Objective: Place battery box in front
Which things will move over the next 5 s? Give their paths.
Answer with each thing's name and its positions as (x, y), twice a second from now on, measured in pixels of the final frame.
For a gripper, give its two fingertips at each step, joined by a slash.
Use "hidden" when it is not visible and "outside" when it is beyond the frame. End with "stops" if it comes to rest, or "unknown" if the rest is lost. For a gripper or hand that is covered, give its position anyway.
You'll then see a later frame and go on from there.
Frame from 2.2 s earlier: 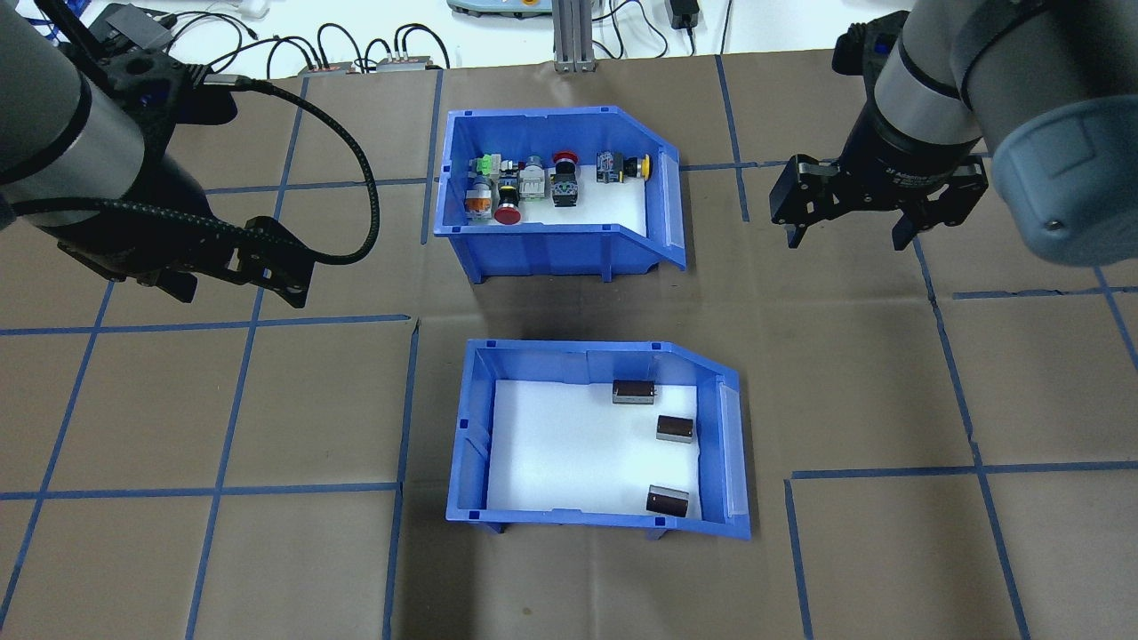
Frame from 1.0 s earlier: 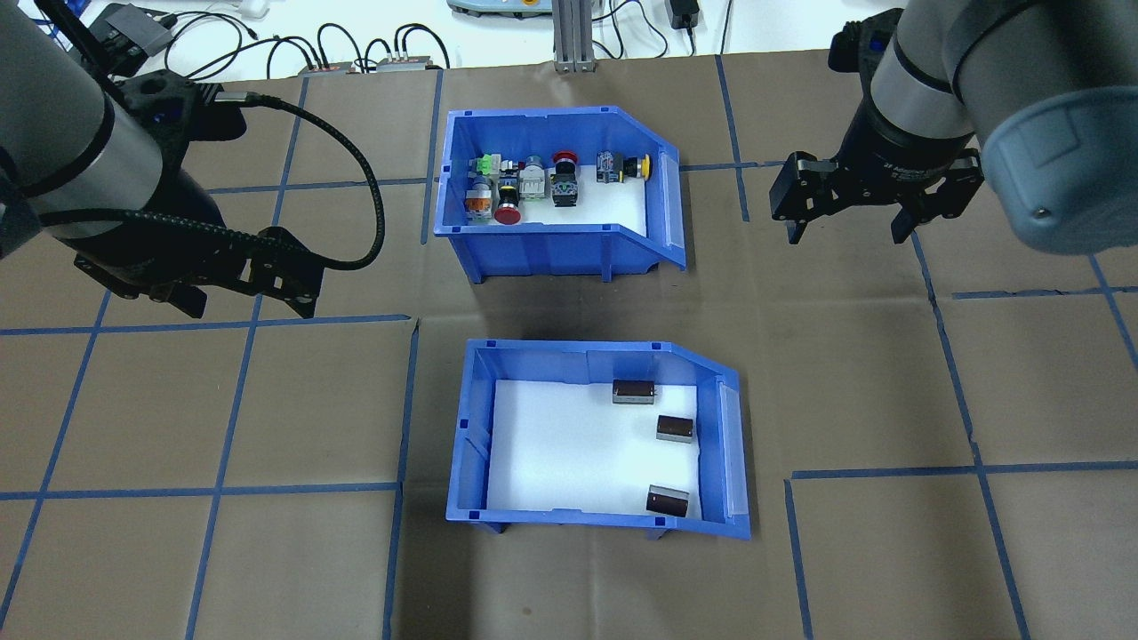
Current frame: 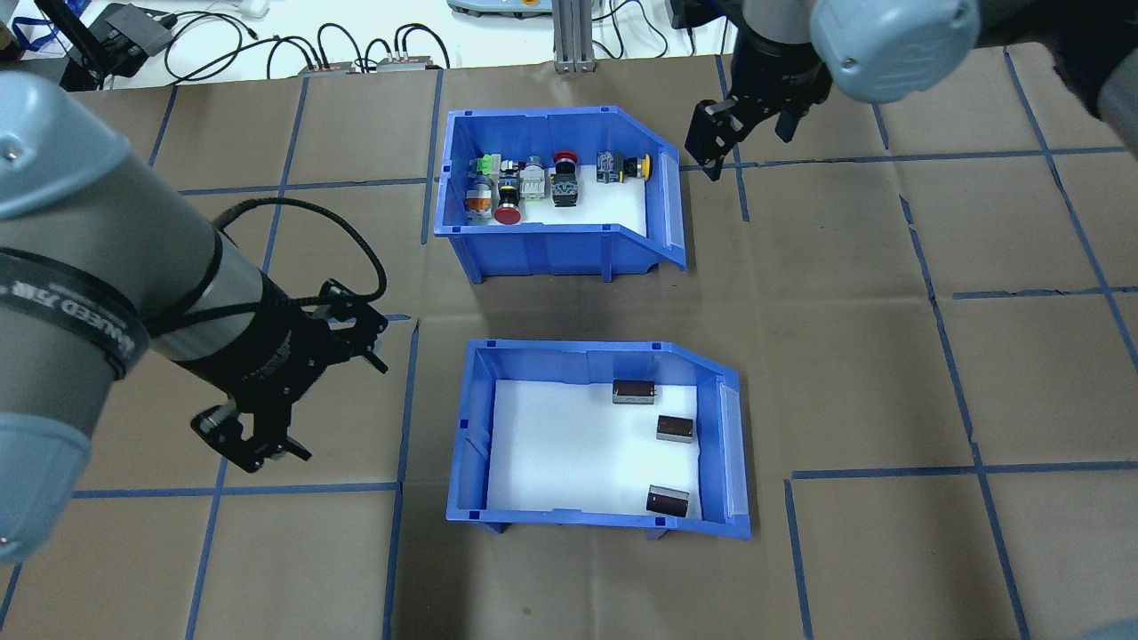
blue bin with black batteries: (597, 437) (597, 437) (597, 437) (597, 437) (597, 437) (597, 437) (597, 444) (594, 435) (529, 402) (425, 304) (427, 216)
blue bin with coloured push buttons: (560, 194) (560, 194) (560, 194) (560, 194) (560, 194) (560, 194) (562, 189) (588, 141) (698, 102) (837, 102) (924, 141)
left gripper: (308, 457)/(384, 370) (457, 530)/(488, 431) (527, 549)/(541, 452) (551, 559)/(559, 464) (558, 565)/(564, 471) (566, 548)/(568, 495) (574, 534)/(574, 516) (563, 525)/(565, 509) (487, 486)/(491, 470) (388, 376)/(391, 360) (393, 272)/(394, 255)
right gripper: (715, 178)/(786, 140) (598, 190)/(634, 128) (539, 222)/(554, 147) (523, 248)/(530, 166) (524, 271)/(526, 186) (523, 257)/(525, 203) (524, 233)/(525, 213) (554, 184)/(554, 166) (676, 133)/(676, 114) (830, 127)/(830, 108) (933, 172)/(933, 152)

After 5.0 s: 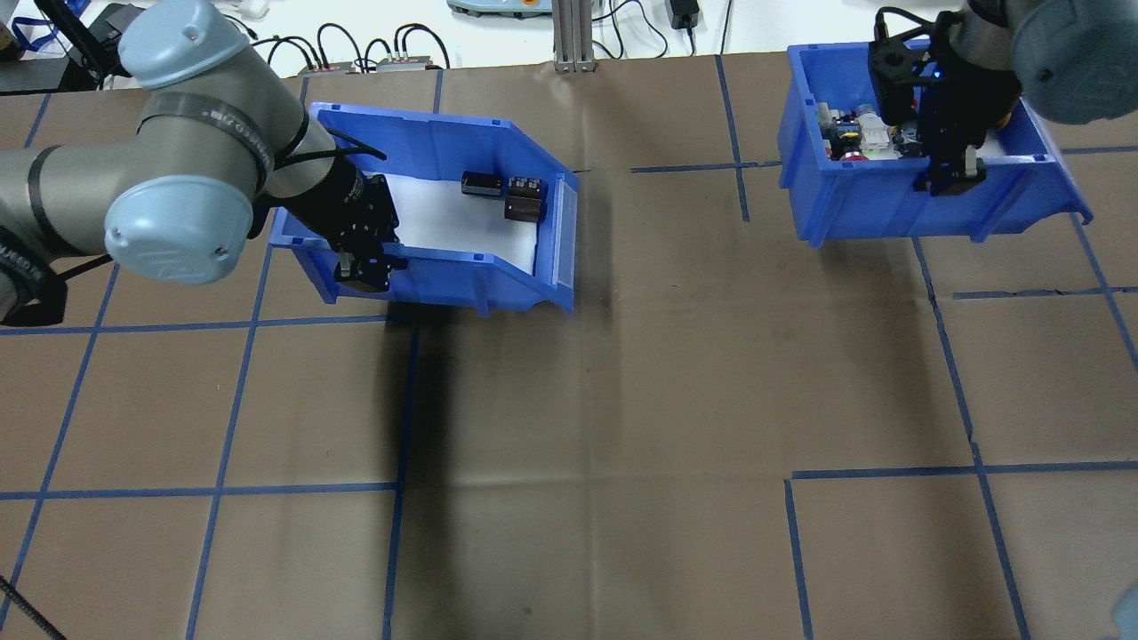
blue bin with black batteries: (427, 208) (503, 168) (563, 151) (584, 161) (587, 168) (581, 174) stops
blue bin with coloured push buttons: (932, 144) (936, 191) (937, 213) (937, 218) (935, 229) (934, 236) (930, 241) (913, 264) (881, 296) (815, 332) (717, 353)
left gripper: (393, 263)/(395, 245) (476, 217)/(474, 199) (536, 197)/(532, 180) (556, 207)/(551, 188) (562, 214)/(557, 194) (563, 228)/(562, 188) (512, 236)/(531, 175) (414, 237)/(473, 191) (314, 242)/(413, 224) (277, 269)/(384, 264) (242, 285)/(350, 291)
right gripper: (942, 176)/(942, 156) (950, 234)/(949, 214) (954, 259)/(952, 240) (954, 265)/(952, 245) (952, 277)/(950, 257) (951, 284)/(950, 265) (949, 291)/(947, 271) (929, 319)/(928, 300) (889, 360)/(889, 341) (806, 405)/(806, 386) (698, 435)/(698, 416)

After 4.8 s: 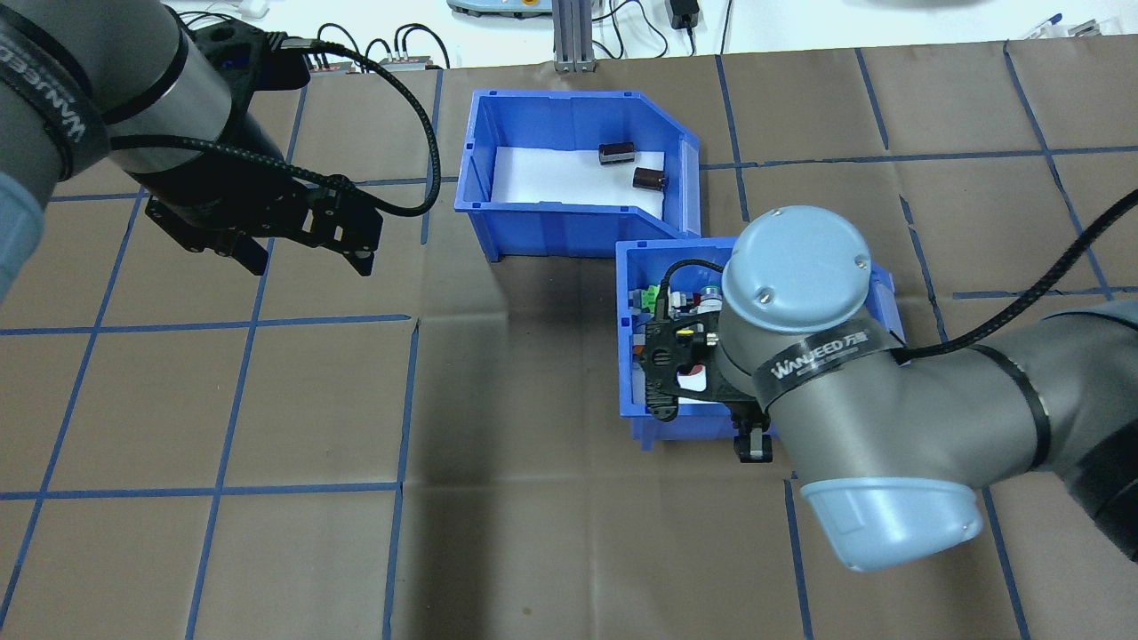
blue bin with coloured push buttons: (765, 341) (666, 366) (644, 385) stops
left gripper: (258, 272)/(366, 274) (226, 300)/(332, 309) (196, 313)/(306, 325) (196, 312)/(306, 325) (196, 311)/(306, 325) (196, 311)/(306, 324) (196, 310)/(306, 323) (196, 308)/(306, 321) stops
right gripper: (749, 421)/(749, 402) (644, 449)/(644, 431) (617, 467)/(617, 449) (627, 484)/(630, 423) (653, 476)/(662, 394) (713, 420)/(740, 343) (759, 348)/(824, 294) (774, 277)/(866, 255) (785, 224)/(888, 224) stops

